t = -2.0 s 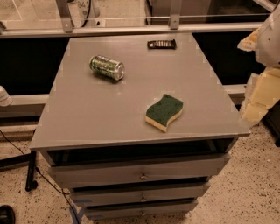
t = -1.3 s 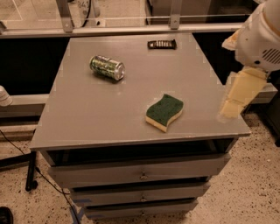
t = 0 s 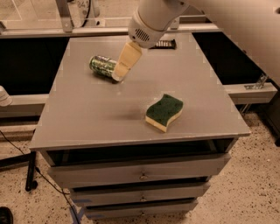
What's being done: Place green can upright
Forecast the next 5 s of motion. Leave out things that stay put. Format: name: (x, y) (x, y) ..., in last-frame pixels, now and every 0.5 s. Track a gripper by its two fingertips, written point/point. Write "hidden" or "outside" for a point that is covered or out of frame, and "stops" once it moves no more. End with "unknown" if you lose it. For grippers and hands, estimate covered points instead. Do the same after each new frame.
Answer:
green can: (107, 67) (107, 67) (107, 67) (107, 67) (107, 67) (107, 67) (107, 67) (108, 67) (109, 60) (112, 52) (122, 46)
robot gripper: (116, 79)/(130, 34) (114, 78)/(129, 34) (105, 76)/(120, 35) (95, 74)/(111, 37) (89, 75)/(104, 39) (88, 78)/(103, 45) (90, 83)/(102, 50) (93, 80)/(103, 55) (95, 69)/(104, 51) (98, 58)/(106, 42) (106, 51)/(113, 35)

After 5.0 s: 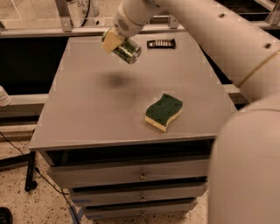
green can: (122, 46) (133, 51) (143, 52) (151, 50) (160, 49) (185, 37) (210, 28) (211, 37) (211, 48) (214, 62) (215, 70)
robot gripper: (106, 51)/(113, 35) (116, 53)/(123, 38) (126, 52)/(133, 37) (135, 51)/(142, 35) (143, 49)/(150, 33) (167, 37)/(175, 20) (192, 25)/(203, 10) (197, 29)/(210, 17) (200, 39)/(212, 29) (204, 53)/(216, 44) (206, 62)/(219, 52)

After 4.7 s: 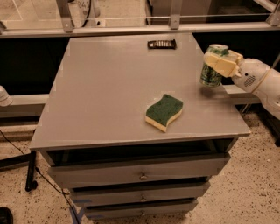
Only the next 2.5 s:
green can: (214, 66) (216, 72) (217, 75) (218, 76) stops
robot gripper: (205, 57)/(217, 48) (207, 64)/(219, 55) (209, 68)/(222, 58) (210, 71)/(223, 59) (213, 79)/(223, 56) (217, 85)/(223, 53)

